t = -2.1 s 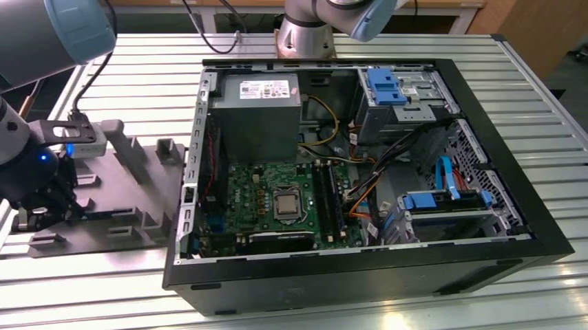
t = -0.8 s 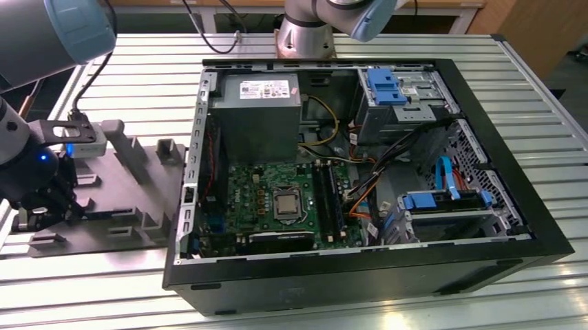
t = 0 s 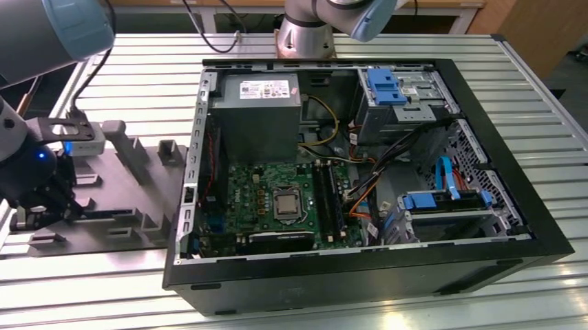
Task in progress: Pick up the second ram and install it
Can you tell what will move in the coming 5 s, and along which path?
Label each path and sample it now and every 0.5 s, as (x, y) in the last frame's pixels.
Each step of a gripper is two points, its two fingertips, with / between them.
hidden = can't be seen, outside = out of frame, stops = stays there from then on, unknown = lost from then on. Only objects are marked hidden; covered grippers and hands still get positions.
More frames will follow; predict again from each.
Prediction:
RAM stick: (88, 214) (87, 213) (86, 212) (84, 211) (83, 210) (82, 209) (79, 207) (77, 206) (76, 203) (74, 201) (72, 199)
gripper: (77, 215)/(76, 215) (76, 214)/(75, 214) (74, 212)/(74, 213) (73, 211)/(72, 212) (71, 210)/(71, 211) (70, 209)/(69, 209) (68, 207)/(67, 208) (66, 205)/(65, 206) (63, 203)/(63, 204) (61, 201)/(61, 202) (58, 199)/(58, 200)

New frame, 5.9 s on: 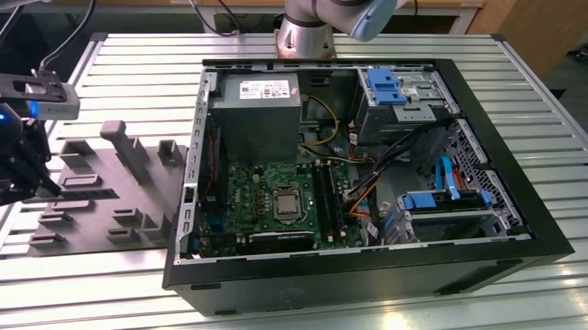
RAM stick: (68, 195) (67, 193) (65, 191) (62, 189) (60, 188) (58, 186) (56, 184) (55, 183) (52, 181) (51, 179) (49, 177)
gripper: (53, 194)/(53, 195) (51, 192)/(50, 193) (48, 190)/(48, 191) (46, 188)/(45, 189) (44, 186)/(43, 187) (42, 185)/(41, 186) (40, 183)/(39, 184) (37, 181)/(37, 182) (35, 179)/(35, 180) (32, 177)/(32, 178) (30, 175)/(30, 176)

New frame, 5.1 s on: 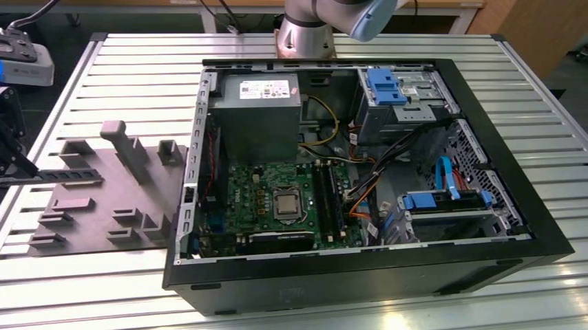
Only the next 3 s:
RAM stick: (49, 177) (47, 175) (45, 173) (42, 171) (40, 170) stops
gripper: (30, 175)/(30, 176) (28, 173)/(28, 174) (26, 171)/(26, 172) (24, 170)/(24, 171) (22, 168)/(21, 169) (19, 166)/(19, 166) (16, 163)/(16, 164)

